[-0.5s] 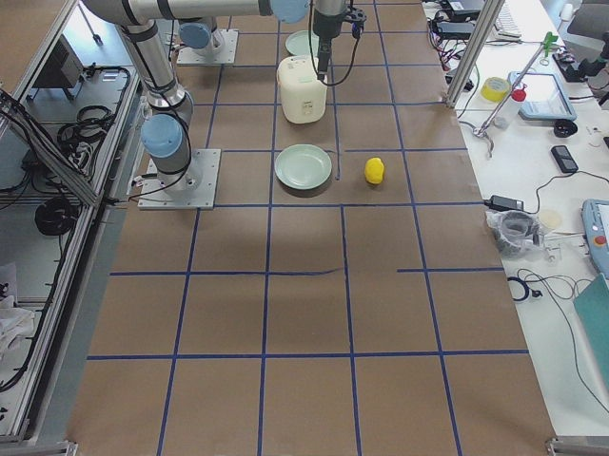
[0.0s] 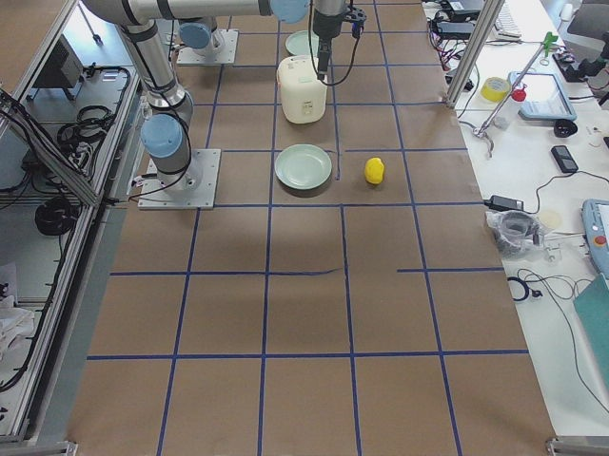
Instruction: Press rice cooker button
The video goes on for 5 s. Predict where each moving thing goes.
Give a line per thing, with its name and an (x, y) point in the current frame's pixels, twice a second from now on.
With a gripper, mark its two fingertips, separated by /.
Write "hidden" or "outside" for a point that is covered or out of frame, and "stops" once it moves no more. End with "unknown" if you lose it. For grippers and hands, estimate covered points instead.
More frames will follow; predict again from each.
robot gripper: (321, 79)/(323, 79) (321, 76)/(323, 76) (322, 74)/(324, 74) (322, 75)/(324, 75) (322, 76)/(324, 76) (321, 75)/(323, 75) (318, 71)/(320, 71) (316, 66)/(318, 66) (313, 68)/(315, 68) (311, 73)/(313, 73) (309, 77)/(311, 77)

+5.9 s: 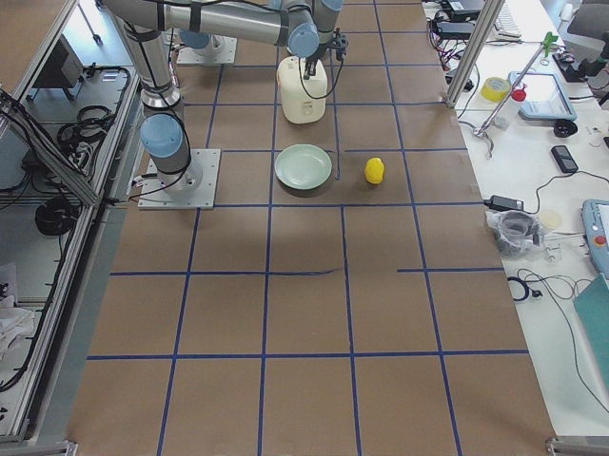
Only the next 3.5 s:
white rice cooker lid: (302, 72) (302, 71) (302, 70) (301, 64) (297, 45) (296, 39) stops
robot gripper: (305, 79)/(307, 79) (308, 75)/(309, 75) (310, 72)/(312, 72) (313, 69)/(315, 69) (318, 69)/(320, 69) (324, 74)/(326, 74) (320, 76)/(322, 76) (309, 73)/(311, 73)

